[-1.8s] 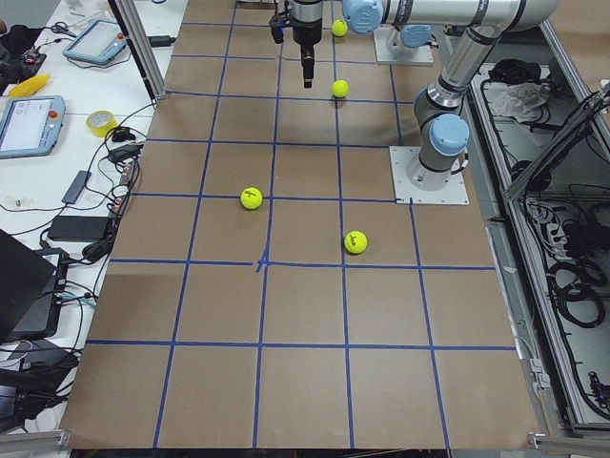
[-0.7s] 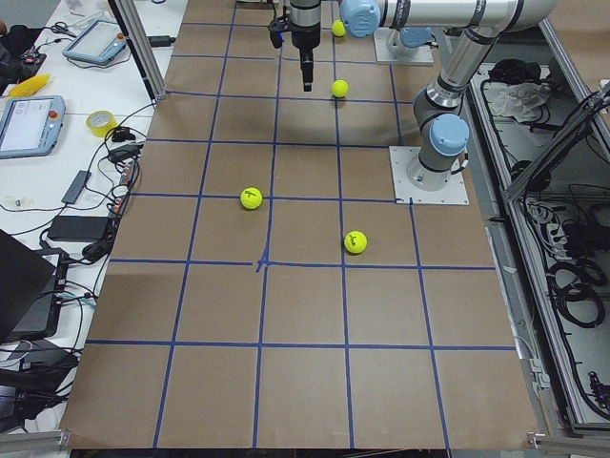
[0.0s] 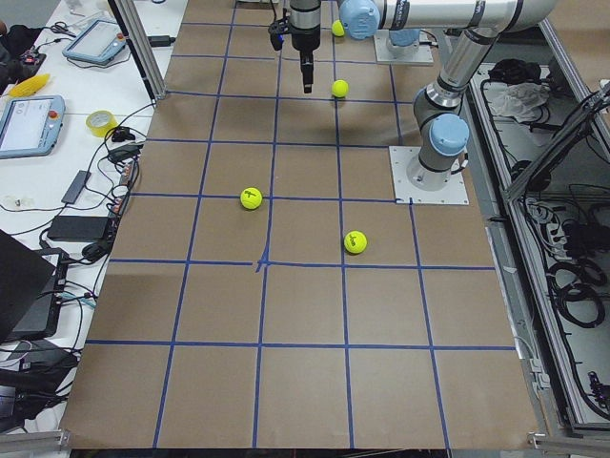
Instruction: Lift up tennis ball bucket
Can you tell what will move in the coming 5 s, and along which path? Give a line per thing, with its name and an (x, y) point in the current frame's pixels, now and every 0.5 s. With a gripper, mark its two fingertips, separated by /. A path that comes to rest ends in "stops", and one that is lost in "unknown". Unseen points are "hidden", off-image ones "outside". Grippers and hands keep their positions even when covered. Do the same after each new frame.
clear tennis ball can: hidden hidden hidden hidden hidden hidden hidden hidden hidden (247, 35) (259, 62)
robot's right gripper: outside outside outside outside outside outside outside outside (251, 16)/(237, 11) (256, 39)/(239, 36) (270, 70)/(252, 69)

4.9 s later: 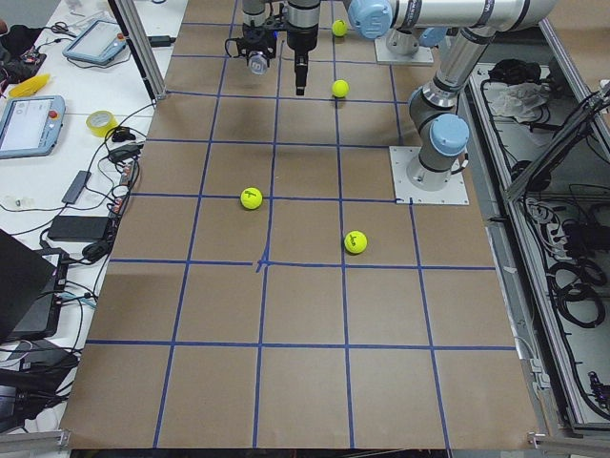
clear tennis ball can: (258, 60) (263, 72) (268, 85) (276, 91) (286, 91) stops
robot's left gripper: (300, 96)/(300, 77) (301, 97)/(301, 78) (302, 97)/(301, 78) (301, 97)/(300, 78) (301, 99)/(300, 79) (297, 103)/(294, 83) (279, 108)/(276, 84) (269, 104)/(265, 79) (271, 101)/(266, 76) (274, 107)/(270, 84) (281, 106)/(278, 84)
robot's right gripper: (268, 66)/(250, 65) (275, 89)/(258, 87) (277, 95)/(260, 93) (280, 97)/(258, 94) (271, 79)/(249, 73) (273, 39)/(253, 30) outside outside outside stops

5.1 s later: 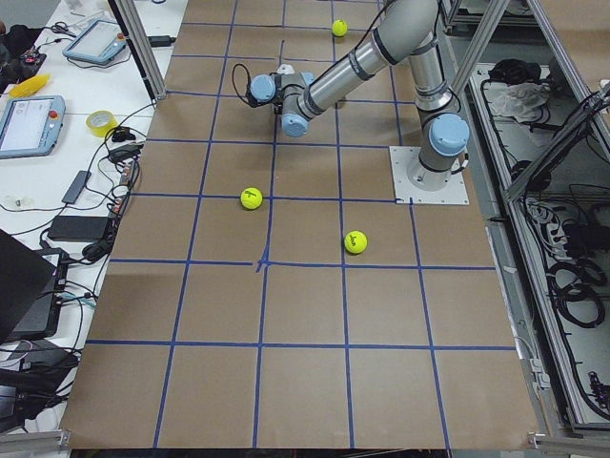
clear tennis ball can: (284, 90) hidden hidden (236, 66) (235, 89) (234, 105) (237, 103) (240, 101) (237, 102) stops
robot's left gripper: (282, 107)/(279, 85) (278, 97)/(275, 87) (250, 68)/(249, 67) (226, 57)/(226, 56) (237, 85)/(237, 85) (231, 86)/(231, 85) (236, 80)/(237, 80) (239, 82)/(239, 82) (240, 83)/(241, 82) (242, 83)/(246, 73) (245, 64)/(252, 47)

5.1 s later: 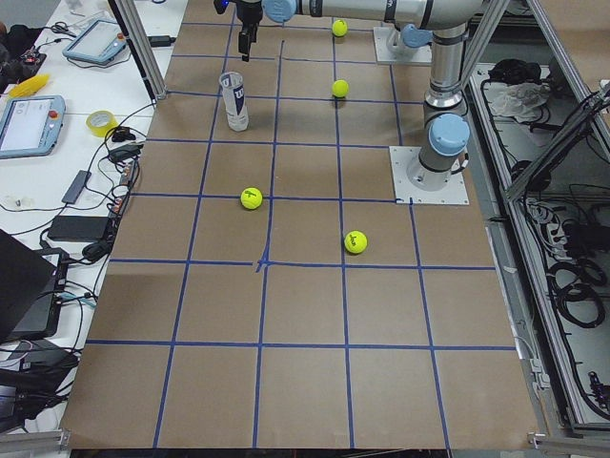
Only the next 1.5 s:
robot's left gripper: (247, 62)/(253, 44) (256, 83)/(256, 63) (270, 89)/(268, 68) (282, 85)/(282, 66)

